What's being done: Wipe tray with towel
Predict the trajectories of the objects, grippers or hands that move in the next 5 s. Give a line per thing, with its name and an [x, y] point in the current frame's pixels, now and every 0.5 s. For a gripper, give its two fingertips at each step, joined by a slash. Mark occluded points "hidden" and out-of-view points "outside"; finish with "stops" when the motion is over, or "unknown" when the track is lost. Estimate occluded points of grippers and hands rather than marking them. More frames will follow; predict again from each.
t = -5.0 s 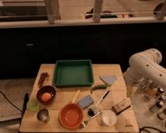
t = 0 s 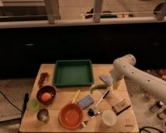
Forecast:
robot's right gripper: [115, 89]/[110, 74] [114, 89]/[109, 74] [113, 88]/[109, 74] [113, 88]/[109, 74] [113, 89]/[109, 75] [113, 89]/[110, 75] [114, 90]/[111, 76] [114, 89]/[112, 77] [114, 85]/[113, 80] [113, 84]/[112, 79] [114, 87]/[109, 74]

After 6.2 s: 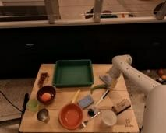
gray folded towel: [107, 80] [105, 78] [103, 77] [101, 75] [99, 74] [96, 72] [94, 71] [92, 69] [89, 68] [87, 69] [85, 70]
robot's right gripper: [112, 88]/[107, 76] [111, 85]/[109, 80] [113, 82]/[112, 81] [116, 79]/[116, 78] [114, 76]/[113, 75] [109, 74]/[109, 73] [103, 71]/[102, 70] [97, 70]/[97, 70] [94, 70]/[93, 70] [91, 71]/[91, 70] [90, 72]/[89, 71]

